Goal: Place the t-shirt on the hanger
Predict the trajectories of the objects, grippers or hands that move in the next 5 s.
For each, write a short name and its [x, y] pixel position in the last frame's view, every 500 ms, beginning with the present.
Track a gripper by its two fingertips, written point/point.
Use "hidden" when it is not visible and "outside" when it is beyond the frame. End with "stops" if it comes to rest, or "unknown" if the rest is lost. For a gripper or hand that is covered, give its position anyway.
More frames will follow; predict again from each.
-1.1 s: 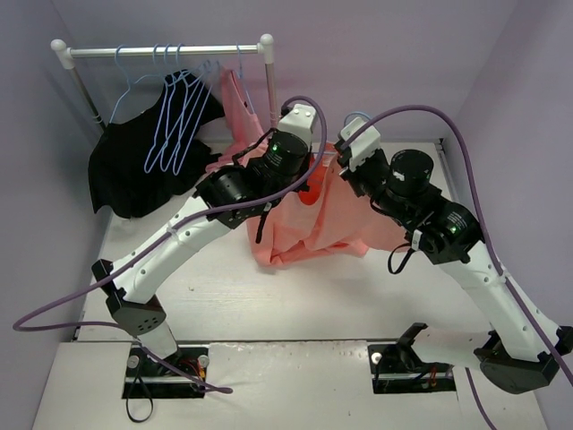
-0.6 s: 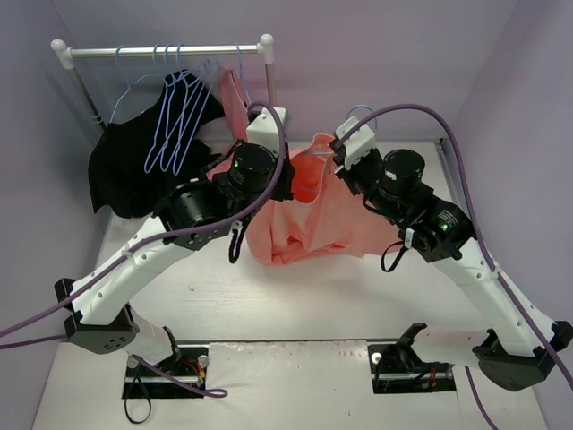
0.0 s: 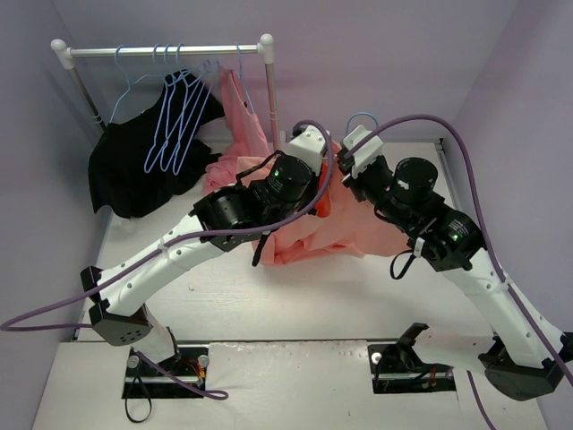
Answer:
salmon t-shirt: [318, 212] [322, 214] [315, 218] [314, 220] [313, 220] [312, 221] [311, 222] [310, 224] [310, 223] [309, 225] [308, 233]
light blue hanger: [345, 166] [349, 177] [340, 185] [337, 186] [336, 187] [333, 189] [330, 191] [328, 192] [326, 193] [323, 196] [321, 202]
robot's left gripper: [315, 185]/[318, 186] [310, 184]/[319, 190] [270, 151]/[285, 166] [285, 167]/[297, 191] [262, 158]/[275, 185] [275, 172]/[281, 194] [270, 186]/[272, 196] [265, 178]/[270, 199] [274, 177]/[278, 198] [279, 185]/[280, 195] [279, 206]/[279, 209]
robot's right gripper: [339, 161]/[343, 157] [343, 167]/[347, 164] [338, 177]/[342, 174] [336, 179]/[340, 175] [334, 179]/[338, 175] [331, 181]/[334, 177] [329, 183]/[332, 179] [327, 184]/[331, 180] [325, 186]/[328, 182] [323, 187]/[326, 183] [324, 194]/[327, 190]

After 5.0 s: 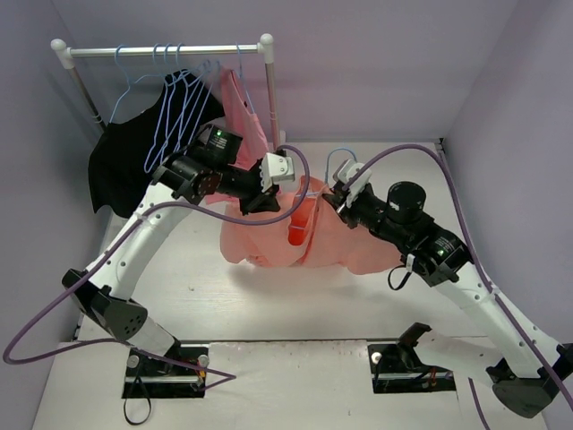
salmon t-shirt: [308, 233] [287, 228] [268, 221] [252, 214] [236, 207] [236, 194] [229, 184] [241, 184] [246, 188] stops
light blue hanger: [321, 202] [306, 194] [274, 172] [238, 148] [202, 125] [194, 104] [196, 89] [225, 95] [231, 108] stops
pink top on a hanger: [236, 134] [236, 134] [234, 134] [232, 134] [229, 134] [223, 133] [219, 133] hidden [207, 137] stops
robot's left gripper: [279, 206]/[279, 209] [262, 198]/[263, 201] [250, 151]/[252, 154] [219, 148]/[222, 150] [177, 156]/[181, 157] [172, 136]/[176, 137] [178, 125]/[183, 126] [214, 110]/[218, 111] [220, 127]/[223, 127] [196, 122]/[227, 127] [91, 175]/[143, 177]
robot's right gripper: [324, 194]/[327, 190] [336, 213]/[350, 197] [375, 165]/[407, 145] [378, 163]/[418, 144] [370, 171]/[410, 151] [371, 176]/[413, 157] [374, 180]/[416, 160] [372, 182]/[413, 162] [370, 189]/[411, 169] [372, 192]/[416, 172] [408, 190]/[458, 185]

